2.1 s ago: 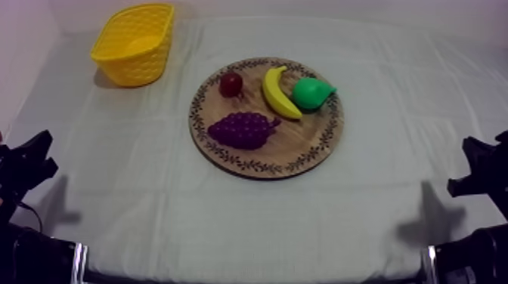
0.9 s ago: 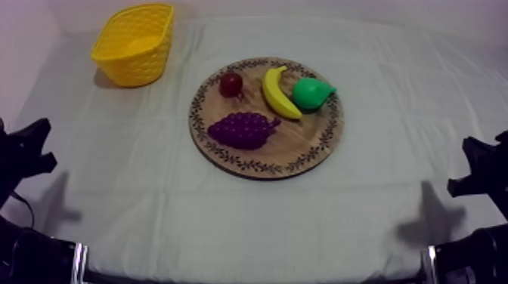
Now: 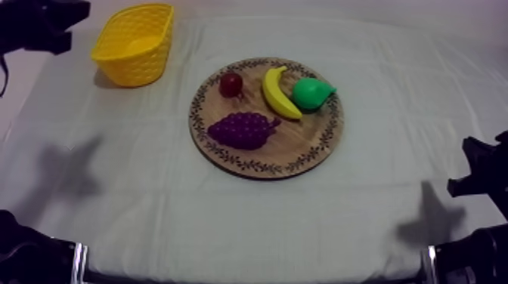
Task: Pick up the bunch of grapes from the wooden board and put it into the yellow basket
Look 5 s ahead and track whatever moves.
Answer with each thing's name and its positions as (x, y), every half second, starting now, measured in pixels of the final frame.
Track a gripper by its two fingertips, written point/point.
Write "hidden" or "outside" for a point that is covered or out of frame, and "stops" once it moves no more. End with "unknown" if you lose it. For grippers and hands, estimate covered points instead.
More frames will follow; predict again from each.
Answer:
robot's left gripper: (83, 21)/(83, 21) (136, 7)/(136, 7) (182, 24)/(182, 24) (208, 39)/(208, 39) (208, 64)/(208, 64) (211, 75)/(211, 75) (203, 61)/(208, 116) (210, 74)/(219, 131) (228, 95)/(237, 147) (238, 106)/(249, 153) (240, 107)/(251, 153)

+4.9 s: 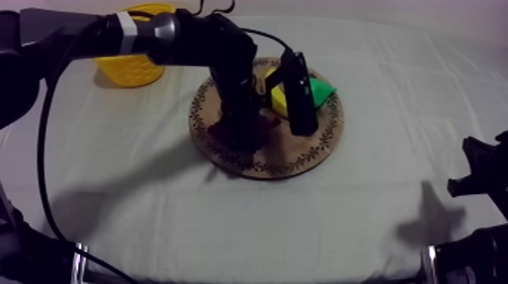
purple bunch of grapes: (242, 130) (242, 130) (241, 128) (239, 125) (229, 114) (187, 51) (122, 50) (105, 24) (113, 2) (129, 17) (129, 36)
robot's left gripper: (240, 107)/(251, 153) (239, 107)/(251, 151) (240, 111)/(250, 147) (239, 111)/(248, 143) (226, 103)/(240, 139) (181, 38)/(210, 64) (114, 49)/(142, 62) (93, 26)/(122, 32) (102, 3)/(130, 5) (119, 23)/(145, 25) (120, 39)/(145, 42)

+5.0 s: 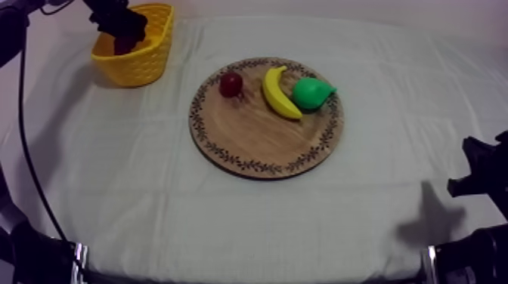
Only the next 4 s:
purple bunch of grapes: (129, 36) (134, 48) (136, 55) stops
robot's left gripper: (120, 39)/(145, 42) (110, 33)/(145, 37) (93, 26)/(131, 30) (71, 53)/(99, 56) (58, 124)/(73, 128) (47, 141)/(53, 143) (35, 134)/(35, 134) (35, 139)/(35, 139) (36, 141)/(36, 141)

